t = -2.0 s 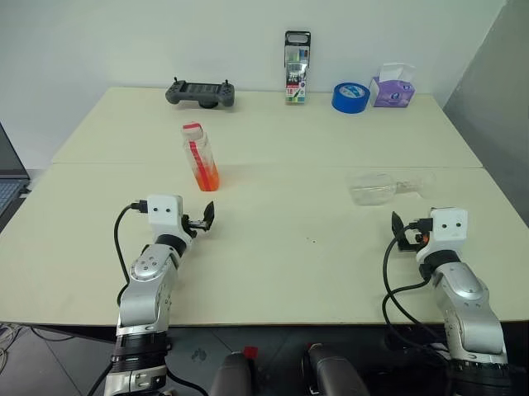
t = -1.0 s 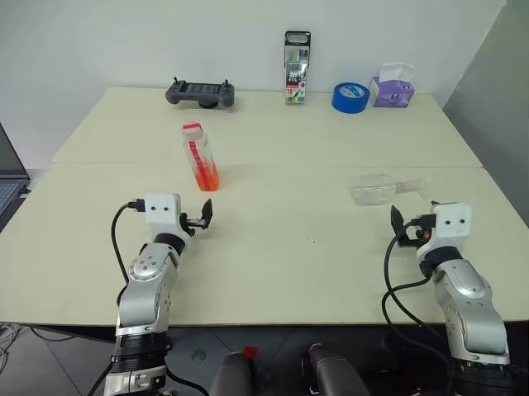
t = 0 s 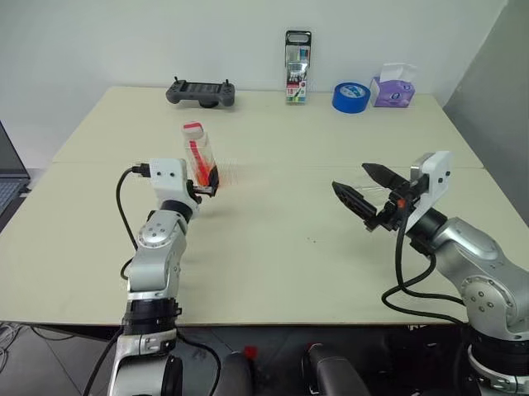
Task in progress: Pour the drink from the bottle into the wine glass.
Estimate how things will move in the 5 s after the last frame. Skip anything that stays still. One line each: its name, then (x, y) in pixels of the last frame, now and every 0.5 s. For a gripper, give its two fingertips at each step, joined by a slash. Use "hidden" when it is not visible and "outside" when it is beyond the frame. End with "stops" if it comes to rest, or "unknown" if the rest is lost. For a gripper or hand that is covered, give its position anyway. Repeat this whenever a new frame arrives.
clear plastic bottle with red stripe: (201, 160) (201, 160) (201, 160) (201, 160) (201, 158) (204, 157) (226, 154) (283, 171) (302, 186) (305, 196) (307, 200)
white bottle cap with red stripe: (193, 130) (193, 130) (193, 130) (192, 130) (192, 128) (195, 127) (221, 124) (284, 139) (305, 153) (309, 161) (312, 167)
left gripper: (171, 164)/(216, 165) (175, 151)/(219, 151) (175, 144)/(216, 144) (178, 146)/(215, 146) (182, 145)/(209, 144) (186, 144)/(211, 143) (210, 139)/(234, 141) (278, 152)/(294, 165) (301, 164)/(313, 180) (305, 172)/(317, 190) (308, 180)/(317, 197)
right gripper: (332, 181)/(362, 164) (325, 186)/(354, 167) (325, 187)/(354, 168) (327, 189)/(357, 170) (328, 187)/(358, 169) (329, 186)/(359, 167) (327, 177)/(358, 156) (314, 165)/(342, 140) (303, 162)/(326, 142) (298, 159)/(312, 146) (300, 167)/(312, 151)

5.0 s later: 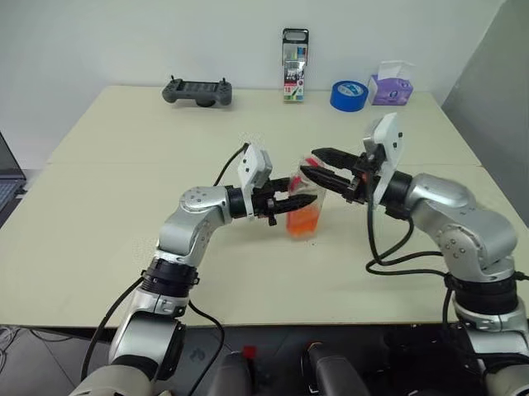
clear plastic bottle with red stripe: (307, 200) (306, 217) (307, 211) (309, 206) (309, 206) (307, 212) (314, 217) (314, 214) (315, 211) (316, 210) (318, 207)
white bottle cap with red stripe: (312, 167) (313, 188) (314, 182) (315, 176) (315, 176) (314, 182) (322, 187) (323, 185) (324, 182) (325, 182) (326, 178)
left gripper: (308, 180)/(317, 197) (310, 198)/(317, 219) (310, 192)/(317, 211) (310, 186)/(317, 204) (310, 186)/(317, 205) (309, 193)/(317, 213) (317, 199)/(324, 221) (317, 196)/(325, 217) (318, 194)/(325, 214) (319, 193)/(328, 213) (321, 188)/(329, 209)
right gripper: (300, 167)/(312, 151) (327, 172)/(337, 153) (315, 177)/(333, 156) (303, 183)/(330, 159) (299, 186)/(324, 163) (303, 193)/(316, 169) (314, 199)/(320, 173) (311, 191)/(322, 171) (309, 183)/(324, 169) (316, 188)/(328, 166) (334, 186)/(346, 156)

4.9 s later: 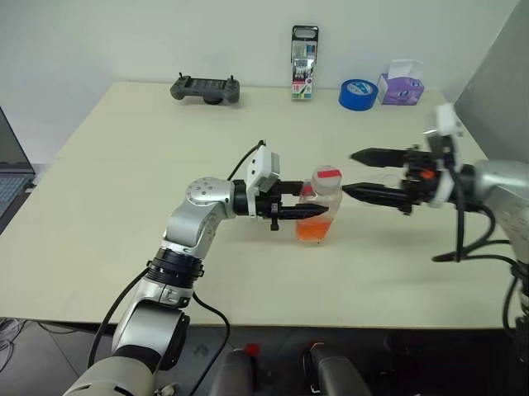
clear plastic bottle with red stripe: (318, 207) (319, 206) (317, 205) (320, 209) (321, 208) (322, 206) (324, 204) (323, 202) (321, 201) (273, 169) (208, 159)
white bottle cap with red stripe: (326, 178) (326, 177) (325, 177) (329, 182) (330, 180) (331, 177) (333, 173) (325, 164) (314, 151) (299, 138) (287, 141)
left gripper: (321, 188)/(329, 209) (321, 188)/(329, 208) (320, 188)/(328, 208) (322, 192)/(331, 213) (324, 190)/(332, 211) (325, 188)/(334, 208) (326, 184)/(335, 204) (326, 182)/(335, 202) (324, 181)/(333, 201) (266, 152)/(284, 165) (193, 146)/(216, 147)
right gripper: (341, 187)/(350, 156) (303, 181)/(331, 158) (311, 177)/(327, 164) (318, 191)/(326, 168) (314, 180)/(333, 159) (309, 170)/(340, 149) (318, 179)/(350, 158) (338, 179)/(370, 158) (333, 184)/(364, 162) (330, 195)/(359, 169) (313, 215)/(335, 181)

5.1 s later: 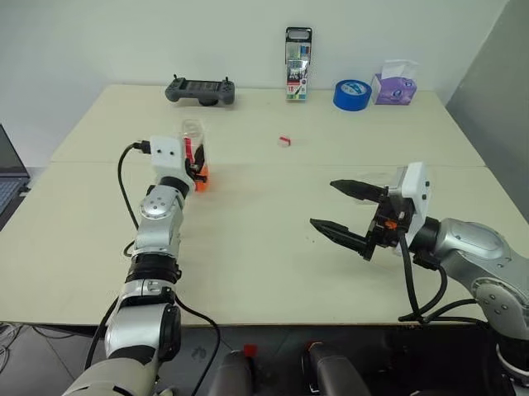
clear plastic bottle with red stripe: (195, 157) (193, 160) (193, 161) (192, 161) (187, 162) (185, 163) (184, 163) (184, 163) (167, 167) (181, 164) (178, 165)
white bottle cap with red stripe: (284, 141) (285, 142) (284, 142) (283, 142) (280, 142) (277, 143) (275, 143) (275, 143) (262, 143) stops
clear wine glass: (388, 188) (388, 188) (388, 188) (388, 188) (384, 187) (382, 186) (381, 186) (381, 186) (333, 144) (268, 144) (268, 163)
left gripper: (179, 144)/(203, 144) (174, 146)/(199, 146) (171, 161)/(213, 162) (171, 197)/(213, 198) (243, 196)/(264, 222) (271, 198)/(288, 228) (274, 201)/(290, 231) (274, 200)/(290, 230) (241, 216)/(259, 243) (209, 231)/(237, 252) (198, 230)/(227, 251)
right gripper: (310, 219)/(330, 183) (308, 216)/(329, 180) (310, 216)/(331, 181) (311, 224)/(333, 191) (383, 227)/(404, 194) (399, 201)/(414, 168) (392, 191)/(402, 164) (393, 186)/(395, 177) (338, 168)/(345, 162) (261, 163)/(270, 161) (264, 180)/(273, 177)

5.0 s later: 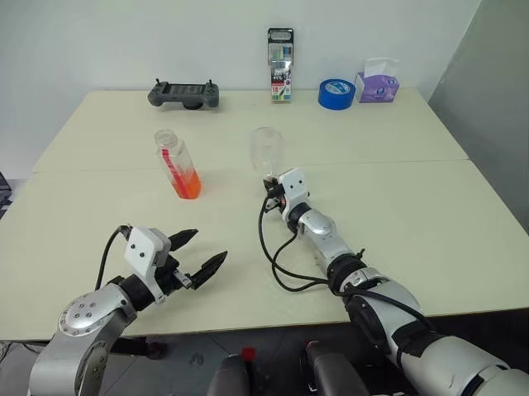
clear plastic bottle with red stripe: (178, 165) (178, 165) (182, 164) (187, 162) (189, 161) (191, 161) (192, 161) (193, 162) (222, 113) (238, 115) (241, 112)
clear wine glass: (268, 163) (270, 163) (273, 163) (277, 163) stops
left gripper: (198, 230)/(227, 251) (199, 225)/(227, 245) (191, 216)/(222, 232) (174, 194)/(210, 202) (169, 181)/(206, 186) (169, 171)/(207, 177) (176, 168)/(206, 173) (182, 164)/(206, 169) (209, 116)/(231, 127) (225, 98)/(244, 124) (233, 92)/(240, 118)
right gripper: (264, 180)/(273, 177) (260, 193)/(282, 182) (271, 215)/(295, 195) (300, 240)/(318, 206) (312, 246)/(329, 207) (314, 243)/(331, 205) (314, 237)/(334, 200) (314, 229)/(336, 194) (318, 177)/(349, 150) (316, 185)/(346, 158) (309, 194)/(340, 160)

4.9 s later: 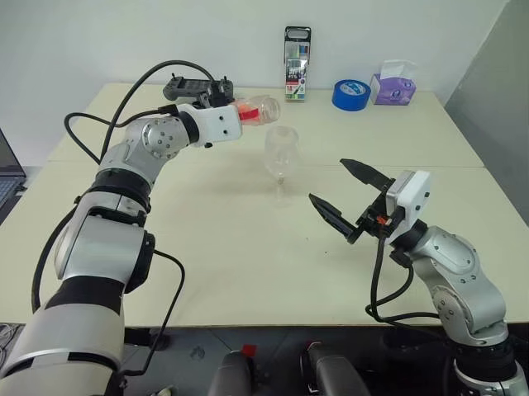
clear plastic bottle with red stripe: (241, 112) (241, 111) (241, 110) (241, 106) (242, 102) (243, 98) (243, 97) (243, 97) (244, 85) (226, 78) (189, 152)
left gripper: (232, 92)/(241, 118) (233, 92)/(240, 117) (235, 92)/(239, 116) (236, 90)/(240, 113) (235, 85)/(239, 109) (235, 81)/(239, 105) (235, 80)/(239, 103) (235, 79)/(239, 103) (233, 71)/(242, 94) (212, 80)/(235, 95) (179, 158)/(204, 159)
right gripper: (309, 194)/(340, 160) (309, 192)/(339, 159) (308, 191)/(339, 159) (308, 190)/(339, 158) (309, 189)/(340, 159) (310, 189)/(341, 159) (310, 189)/(342, 159) (311, 189)/(343, 159) (312, 190)/(344, 160) (313, 201)/(343, 170) (317, 236)/(340, 198)

